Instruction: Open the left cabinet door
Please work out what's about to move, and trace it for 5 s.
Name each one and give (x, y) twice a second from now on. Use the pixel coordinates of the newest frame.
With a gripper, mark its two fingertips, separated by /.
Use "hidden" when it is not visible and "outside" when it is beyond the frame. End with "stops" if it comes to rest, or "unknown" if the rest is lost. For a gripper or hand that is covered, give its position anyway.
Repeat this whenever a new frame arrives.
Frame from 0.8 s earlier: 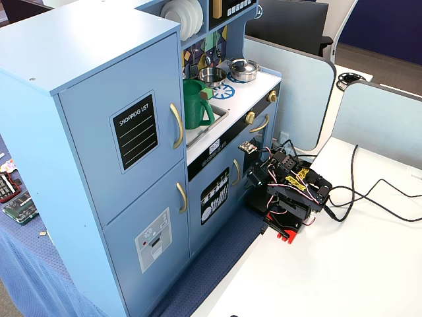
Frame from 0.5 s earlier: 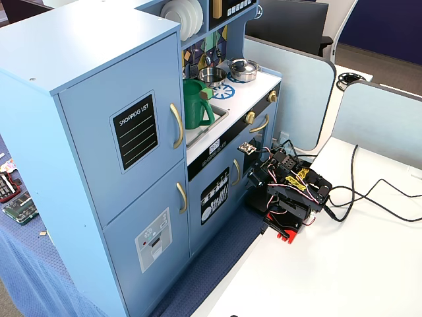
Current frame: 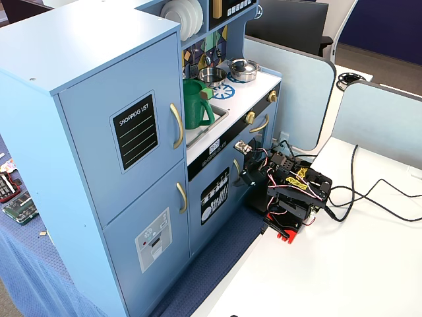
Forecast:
blue cabinet door with shopping list: (133, 129) (133, 129) (133, 129) (133, 129) (136, 131) (145, 137) (147, 138) (148, 139) (155, 149) (157, 155) (157, 155)
black robot gripper: (233, 182)/(235, 186) (218, 163)/(219, 169) (204, 143)/(203, 152) (189, 128)/(187, 140) (180, 135)/(181, 149) (195, 149)/(198, 165) (200, 142)/(202, 156) (202, 129)/(200, 141) (206, 153)/(209, 169) (208, 154)/(210, 167) (218, 162)/(219, 172)

